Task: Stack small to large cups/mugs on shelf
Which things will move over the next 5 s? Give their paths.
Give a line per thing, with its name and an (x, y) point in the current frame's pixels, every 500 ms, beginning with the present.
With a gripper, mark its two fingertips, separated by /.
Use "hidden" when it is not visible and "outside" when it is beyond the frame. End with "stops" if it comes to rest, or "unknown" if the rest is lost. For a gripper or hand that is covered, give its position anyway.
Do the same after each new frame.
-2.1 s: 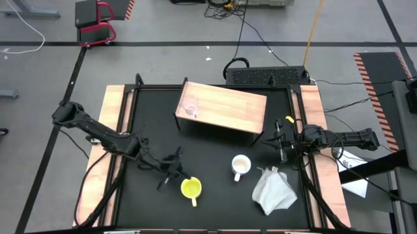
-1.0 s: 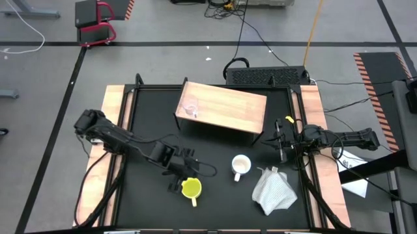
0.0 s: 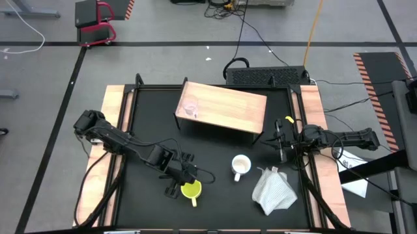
yellow mug: (191, 190) (191, 190) (191, 190) (191, 190) (191, 190) (191, 190) (191, 190) (189, 191) (188, 191) (187, 189) (183, 182)
left gripper: (182, 186)/(194, 181) (183, 187)/(194, 182) (190, 185)/(196, 179) (190, 183)/(197, 178) (190, 183)/(197, 178) (190, 183)/(197, 178) (189, 183)/(197, 178) (188, 183)/(194, 180) (187, 183)/(191, 181) (185, 180)/(189, 178) (181, 172)/(184, 170)

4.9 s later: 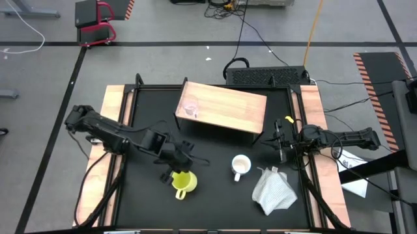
yellow mug: (184, 183) (180, 178) (178, 175) (179, 174) (179, 171) (179, 160) (179, 157) (184, 151) (191, 144) (196, 131) (200, 115)
left gripper: (182, 173)/(185, 171) (179, 167)/(182, 165) (177, 163)/(179, 161) (175, 161)/(177, 159) (173, 159)/(175, 157) (169, 149)/(170, 146) (169, 146)/(169, 144) (174, 140)/(174, 137) (180, 133)/(181, 130) (186, 121)/(186, 118) (190, 105)/(191, 103)

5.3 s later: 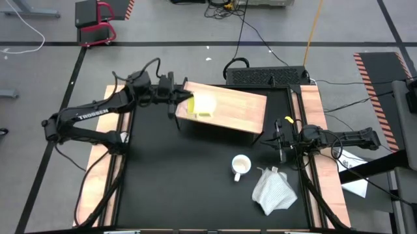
yellow mug: (202, 105) (216, 97) (224, 94) (221, 97) (216, 103) (213, 110) (213, 111) (214, 111) (216, 111) (214, 110) (211, 109)
left gripper: (193, 96)/(194, 94) (208, 87)/(209, 85) (219, 84)/(220, 81) (218, 87)/(220, 84) (215, 93)/(218, 90) (213, 99)/(216, 96) (213, 100)/(215, 98) (214, 101)/(216, 99) (216, 100)/(218, 98) (214, 100)/(217, 98) (211, 99)/(214, 97)

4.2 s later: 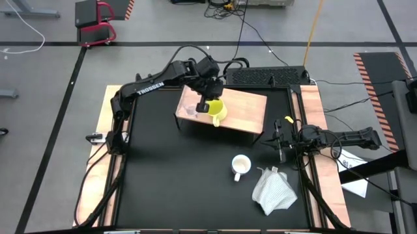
left gripper: (216, 100)/(219, 98) (213, 99)/(216, 97) (210, 99)/(212, 97) (210, 99)/(212, 97) (210, 99)/(213, 97) (210, 99)/(213, 97) (211, 99)/(214, 97) (211, 101)/(216, 96) (212, 102)/(217, 96) (210, 100)/(216, 94) (205, 96)/(212, 90)

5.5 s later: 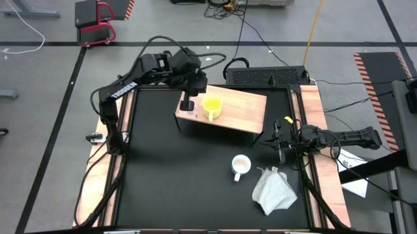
left gripper: (197, 95)/(203, 90) (181, 90)/(186, 85) (172, 101)/(175, 98) (167, 115)/(167, 113) (167, 128)/(167, 126) (167, 135)/(167, 133) (167, 142)/(167, 141) (167, 146)/(167, 144) stops
right gripper: (259, 144)/(259, 142) (259, 144)/(259, 142) (259, 144)/(259, 142) (259, 144)/(259, 142) (259, 144)/(259, 142) (259, 144)/(259, 142) (259, 144)/(259, 142) (259, 144)/(259, 142) (269, 151)/(267, 147) (269, 154)/(263, 148) (266, 156)/(258, 148)

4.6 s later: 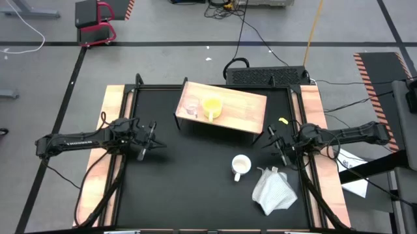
right gripper: (268, 155)/(262, 148) (265, 156)/(258, 148) (261, 157)/(253, 148) (256, 159)/(249, 149) (250, 161)/(245, 152) (244, 163)/(241, 155) (241, 165)/(238, 157) stops

